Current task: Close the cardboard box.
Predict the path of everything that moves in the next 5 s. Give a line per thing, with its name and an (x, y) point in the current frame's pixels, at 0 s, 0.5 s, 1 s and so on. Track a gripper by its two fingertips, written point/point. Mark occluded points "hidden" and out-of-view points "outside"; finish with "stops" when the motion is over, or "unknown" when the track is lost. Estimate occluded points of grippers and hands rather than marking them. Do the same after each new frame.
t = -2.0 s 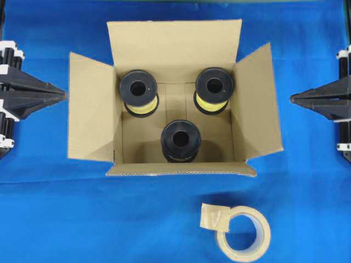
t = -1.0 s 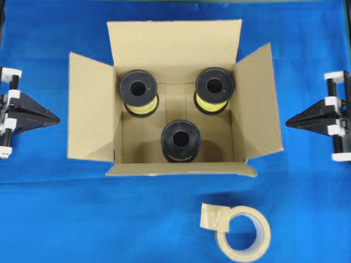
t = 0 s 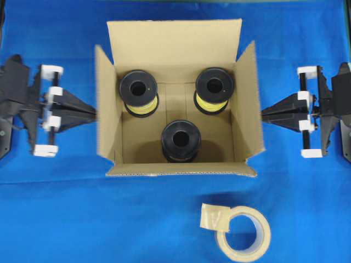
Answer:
robot's left gripper: (101, 115)/(101, 118) (147, 116)/(147, 118) (157, 121)/(157, 124) (184, 85)/(184, 87) (207, 52)/(208, 54) (205, 58)/(205, 60) (205, 61)/(206, 63) (205, 61)/(205, 63) (205, 62)/(206, 64) stops
robot's right gripper: (257, 119)/(257, 114) (218, 119)/(218, 114) (205, 123)/(205, 118) (205, 122)/(205, 118) (205, 123)/(205, 118) (205, 123)/(205, 119) (204, 122)/(204, 118) (220, 127)/(219, 122) (257, 211)/(254, 206) (241, 217)/(239, 212) (227, 164)/(226, 159)

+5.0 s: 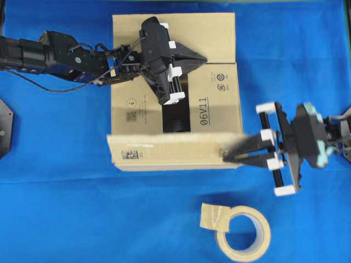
cardboard box: (177, 94) (177, 94) (177, 94) (177, 94) (177, 94) (177, 94) (177, 99) (178, 113) (178, 117) stops
robot's left gripper: (204, 64)/(205, 66) (205, 69)/(206, 71) (205, 69)/(206, 71) (194, 30)/(195, 33) outside (165, 3)/(165, 5) (166, 16)/(167, 19) (156, 62)/(157, 64) (146, 98)/(147, 100) (145, 113)/(145, 115) (144, 113)/(145, 115)
robot's right gripper: (227, 163)/(226, 158) (221, 141)/(221, 137) (220, 140)/(220, 136) (219, 140)/(219, 136) (219, 140)/(219, 136) (219, 140)/(219, 136) (219, 140)/(219, 136) (219, 140)/(219, 136) (219, 140)/(219, 135) (217, 134)/(217, 130) (218, 111)/(218, 107)

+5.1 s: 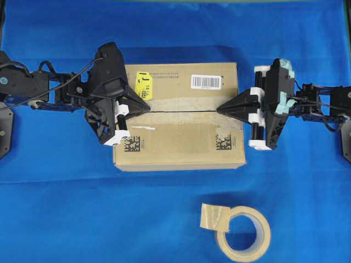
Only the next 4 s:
robot's left gripper: (144, 113)/(145, 115) (143, 113)/(143, 115) (140, 117)/(140, 120) (136, 113)/(136, 115) stops

